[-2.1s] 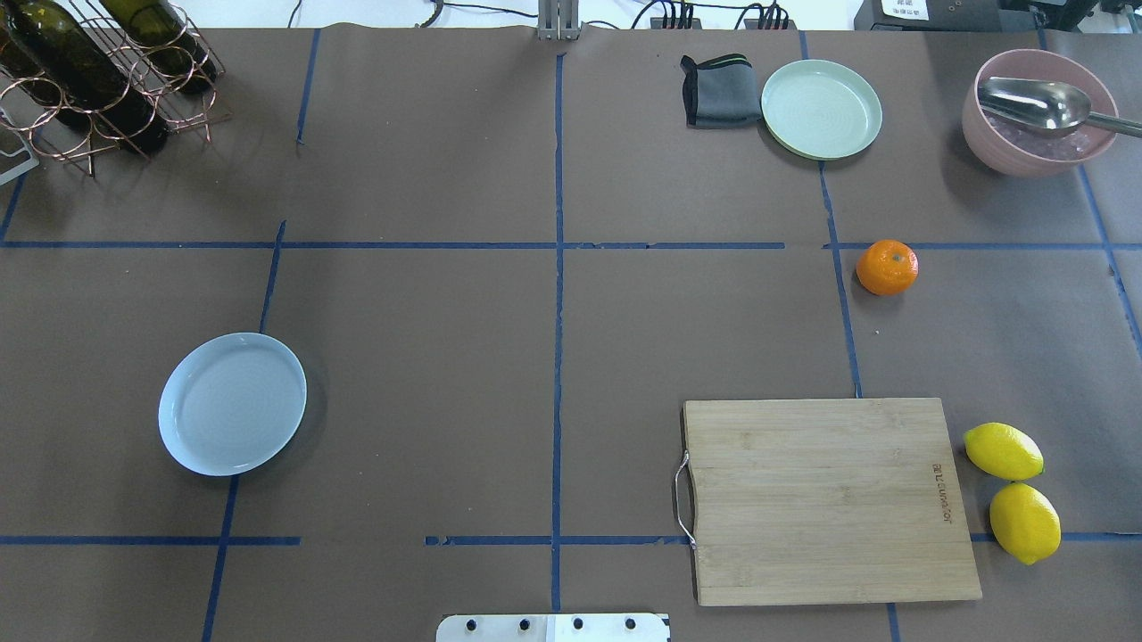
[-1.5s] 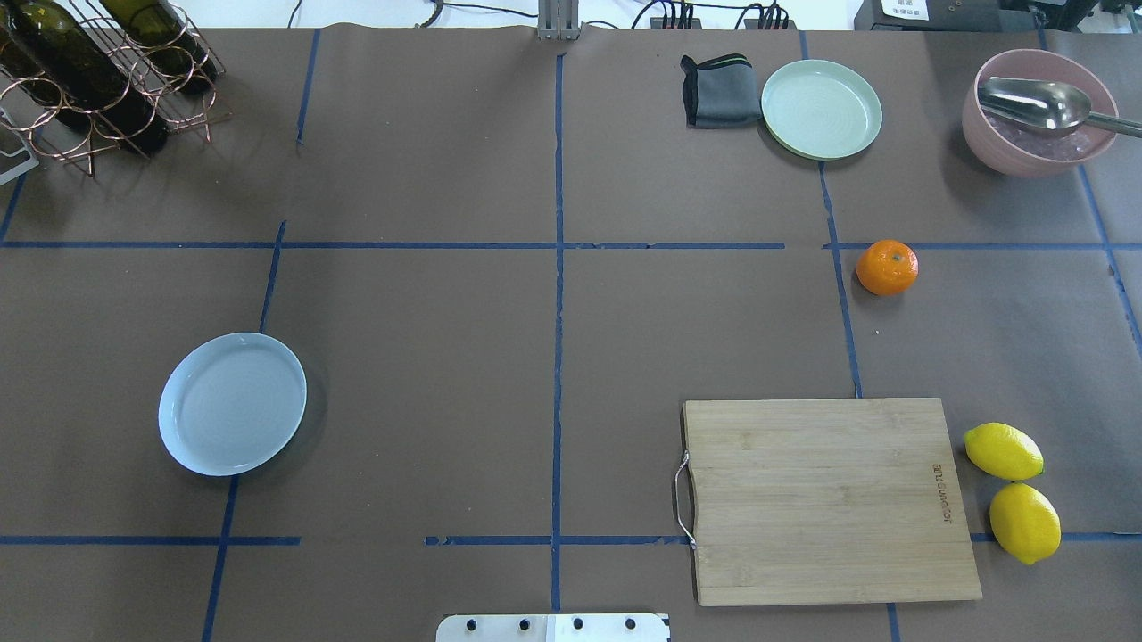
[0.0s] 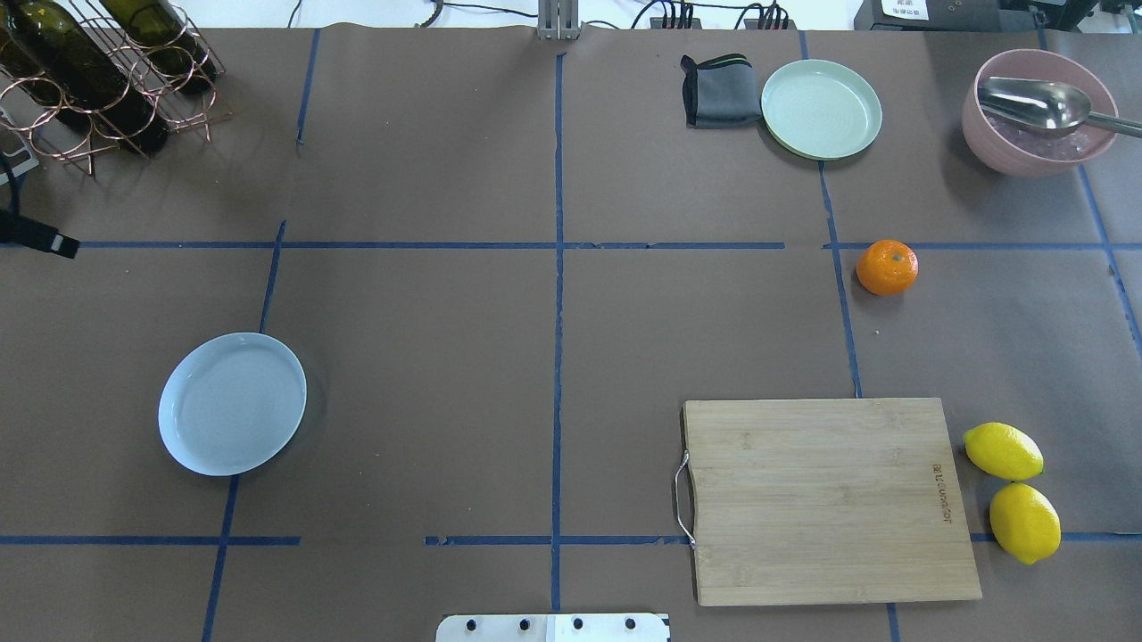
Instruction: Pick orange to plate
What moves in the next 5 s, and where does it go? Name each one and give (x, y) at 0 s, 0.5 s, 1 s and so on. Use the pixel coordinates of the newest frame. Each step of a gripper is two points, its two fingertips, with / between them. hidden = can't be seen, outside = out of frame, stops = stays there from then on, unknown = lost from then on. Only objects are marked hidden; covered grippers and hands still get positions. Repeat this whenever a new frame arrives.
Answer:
light blue plate: (232, 403) (232, 403) (232, 403) (232, 402) (235, 396) (284, 363) (392, 335) (499, 307) (554, 294) (560, 301) (560, 301)
robot's left gripper: (54, 251)/(108, 266) (138, 336)/(188, 337) (173, 370)/(213, 372) (181, 385)/(210, 387) (194, 387)/(195, 387) (220, 346)/(221, 346) (334, 265)/(335, 265) (472, 283)/(473, 283) (502, 301)/(507, 300) (433, 278)/(488, 278) (193, 184)/(257, 209)

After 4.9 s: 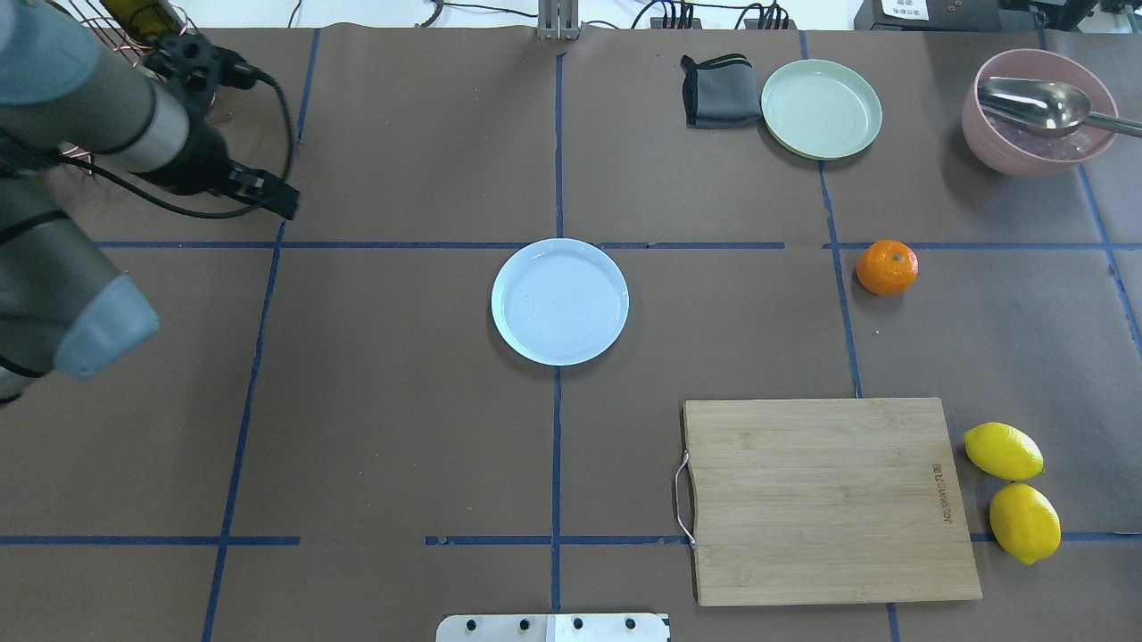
orange: (887, 268) (887, 268) (887, 268) (887, 268) (887, 268) (887, 268) (887, 268) (857, 263) (726, 255) (589, 259) (566, 278)
robot's left gripper: (225, 192)/(289, 214) outside outside outside stops
robot's right gripper: outside outside (1119, 223)/outside (975, 232)/(1040, 218) (882, 240)/(941, 227) (861, 260)/(919, 245) (854, 272)/(912, 256) (828, 262)/(874, 250) (680, 244)/(730, 240) (554, 258)/(606, 257) (539, 289)/(589, 288)

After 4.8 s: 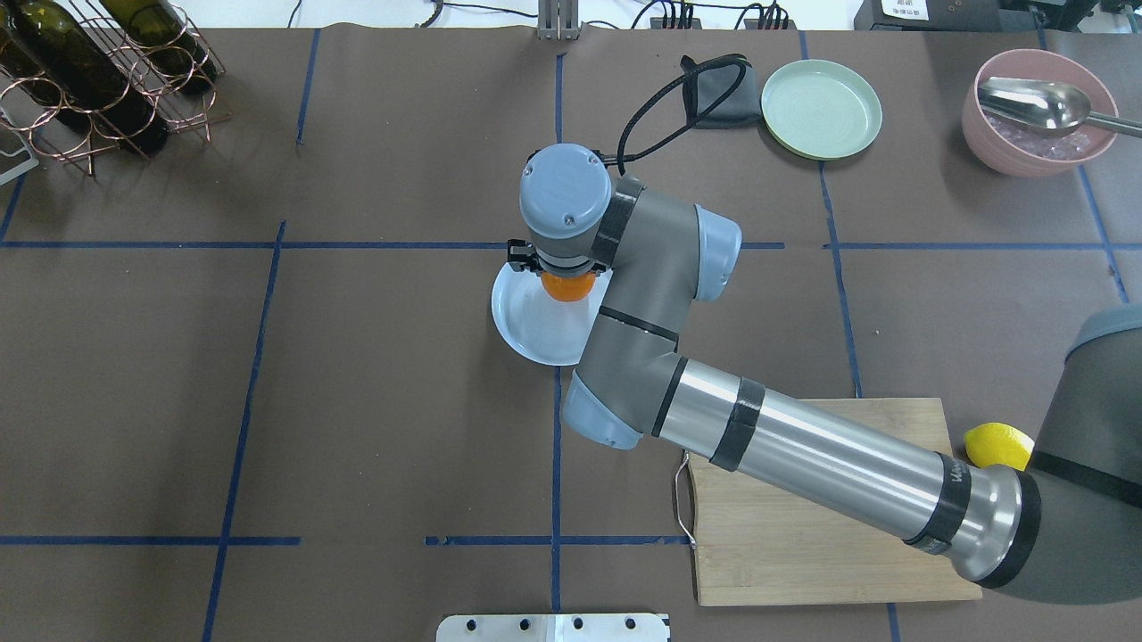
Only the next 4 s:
robot's right gripper: (541, 280)/(591, 280) (534, 292)/(590, 291) (546, 264)/(610, 264) (715, 167)/(784, 154) (1001, 133)/(1065, 109) outside outside stops

